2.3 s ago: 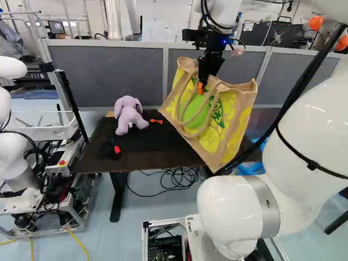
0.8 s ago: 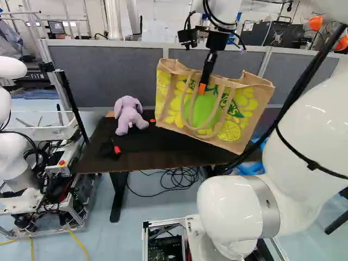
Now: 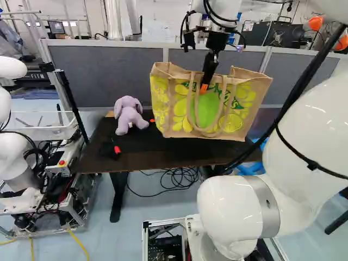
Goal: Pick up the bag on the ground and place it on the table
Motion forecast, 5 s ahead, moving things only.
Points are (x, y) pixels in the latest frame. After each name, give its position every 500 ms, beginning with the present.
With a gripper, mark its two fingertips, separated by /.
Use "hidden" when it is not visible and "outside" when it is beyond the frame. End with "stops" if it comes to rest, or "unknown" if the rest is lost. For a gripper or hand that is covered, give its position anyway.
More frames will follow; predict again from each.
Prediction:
jute tote bag with yellow and green citrus print: (207, 102) (207, 102) (207, 102) (206, 103) (206, 104) (206, 105) (203, 110) (200, 114) (199, 119) (196, 124) (194, 128)
black gripper with orange fingertips: (202, 93)/(201, 91) (203, 93)/(201, 91) (203, 93)/(201, 91) (203, 94)/(201, 92) (202, 95)/(201, 93) (202, 97)/(201, 94) (200, 101)/(199, 99) (198, 105)/(197, 103) (196, 110)/(195, 108) (197, 113)/(194, 107) (198, 116)/(193, 107)

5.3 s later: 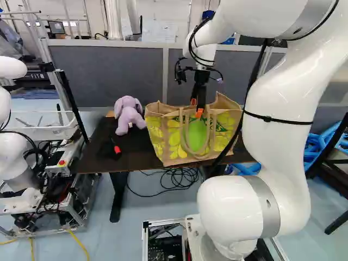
jute tote bag with yellow and green citrus print: (192, 130) (192, 130) (192, 130) (192, 130) (192, 130) (192, 130) (191, 125) (188, 119) (186, 113) (185, 108) (183, 105)
black gripper with orange fingertips: (198, 117)/(193, 107) (198, 117)/(193, 107) (200, 113)/(194, 102) (201, 106)/(194, 95) (201, 101)/(195, 91) stops

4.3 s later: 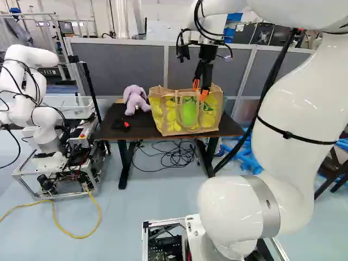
jute tote bag with yellow and green citrus print: (185, 110) (184, 106) (183, 102) stops
black gripper with orange fingertips: (202, 101)/(195, 90) (202, 101)/(195, 90) (202, 101)/(195, 90) (202, 101)/(195, 90) (201, 101)/(195, 90) (199, 104)/(196, 92) (196, 107)/(196, 95) (192, 112)/(198, 98) (187, 115)/(199, 101) (184, 117)/(199, 104) (181, 120)/(199, 106)

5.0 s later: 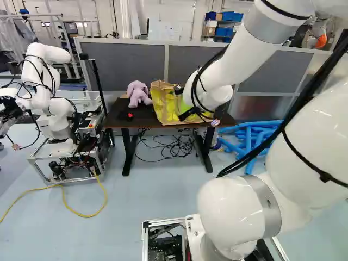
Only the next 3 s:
black gripper with orange fingertips: (181, 120)/(199, 106) (178, 120)/(197, 108) (178, 120)/(196, 110) (177, 121)/(196, 111) stops

